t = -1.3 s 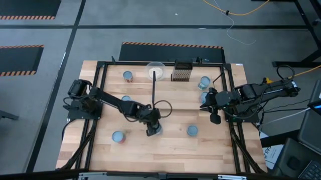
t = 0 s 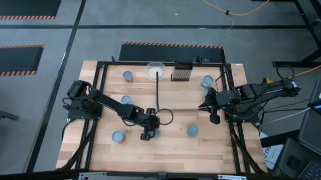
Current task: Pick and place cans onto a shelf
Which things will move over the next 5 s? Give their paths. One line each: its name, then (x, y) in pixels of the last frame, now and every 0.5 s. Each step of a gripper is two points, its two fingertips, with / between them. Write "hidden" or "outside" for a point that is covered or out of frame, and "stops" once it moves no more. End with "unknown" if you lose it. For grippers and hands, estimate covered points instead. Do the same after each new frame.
light blue-green can: (155, 134) (155, 134) (154, 134) (154, 134) (154, 134) (154, 134) (154, 134) (154, 133) (155, 133) (158, 133) (167, 128)
robot's left gripper: (156, 127)/(156, 128) (157, 126)/(156, 128) (158, 125)/(157, 127) (147, 115)/(147, 117) (141, 120)/(141, 123) stops
robot's right gripper: (199, 110)/(199, 108) (199, 110)/(199, 108) (195, 110)/(195, 108) (181, 115)/(181, 112) (171, 127)/(169, 121) (160, 137)/(157, 131) (158, 140)/(155, 135) (159, 138)/(156, 133) (158, 137)/(157, 136) (159, 137)/(159, 137) (169, 134)/(169, 134)

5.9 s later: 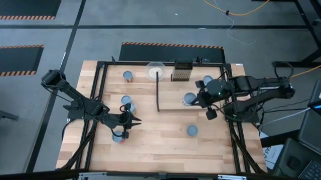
light blue-green can: (189, 100) (191, 91) (193, 85) stops
robot's right gripper: (191, 105)/(191, 104) (192, 96)/(192, 95) (194, 87)/(194, 87) (193, 87)/(193, 86) (192, 87)/(192, 87) (191, 89)/(191, 89) (191, 90)/(191, 88) (192, 90)/(191, 88) (191, 89)/(191, 87) (191, 89)/(191, 86) (191, 90)/(191, 85)

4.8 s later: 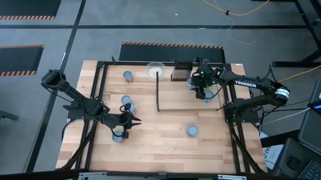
brown and white can: (128, 76) (128, 76) (128, 76) hidden hidden hidden hidden hidden hidden hidden (144, 106)
robot's left gripper: (142, 121)/(142, 123) (142, 121)/(142, 123) (144, 115)/(144, 118) (147, 88)/(148, 89) (139, 73)/(141, 74) (129, 75)/(132, 76) (131, 76)/(134, 78) (130, 77)/(133, 78) (132, 78)/(132, 78) (138, 82)/(138, 83) (144, 108)/(144, 108)
robot's right gripper: (191, 90)/(191, 85) (193, 88)/(193, 83) (197, 91)/(196, 86) (198, 101)/(196, 96) (198, 106)/(196, 100) stops

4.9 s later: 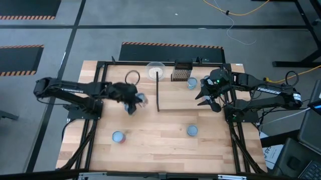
brown and white can: (142, 100) (153, 128) (164, 141) (168, 139) (167, 136) stops
robot's left gripper: (143, 101)/(143, 101) (150, 132)/(150, 132) (162, 146)/(162, 146) (166, 144)/(166, 144) (166, 141)/(166, 141) (167, 138)/(166, 140) (168, 137)/(167, 140) (165, 130)/(163, 133) (151, 117)/(150, 121) (145, 118)/(145, 122) (145, 119)/(145, 123)
robot's right gripper: (198, 105)/(196, 100) (198, 105)/(196, 100) (198, 105)/(196, 100) (198, 105)/(196, 100) (198, 105)/(196, 100) (197, 105)/(195, 100) (197, 106)/(195, 100) (189, 120)/(185, 115) (179, 136)/(175, 130) (171, 141)/(168, 135) (170, 140)/(168, 135)

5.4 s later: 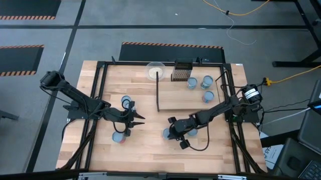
brown and white can: (168, 134) (173, 130) (181, 119) (190, 102) (193, 98) stops
robot's right gripper: (169, 139)/(168, 137) (170, 137)/(170, 137) (183, 125)/(182, 125) (193, 106)/(193, 106) (193, 103)/(193, 102) (193, 102)/(193, 102) (193, 103)/(193, 103) (193, 104)/(193, 102) (193, 104)/(193, 102) (193, 101)/(193, 99) (192, 108)/(192, 106)

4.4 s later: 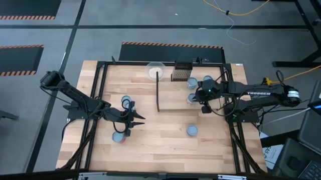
green and red can: (130, 109) (130, 109) (130, 109) hidden hidden hidden hidden hidden (141, 128) (149, 136) (157, 137)
robot's left gripper: (146, 119)/(145, 123) (145, 119)/(145, 123) (148, 113)/(148, 117) (147, 109)/(148, 112) (135, 107)/(137, 109) (134, 107)/(136, 109) (134, 107)/(135, 108) (134, 111)/(134, 111) (141, 128)/(141, 128) (147, 140)/(147, 140) (153, 139)/(153, 140)
robot's right gripper: (193, 101)/(193, 99) (192, 106)/(192, 104) (191, 109)/(190, 108) stops

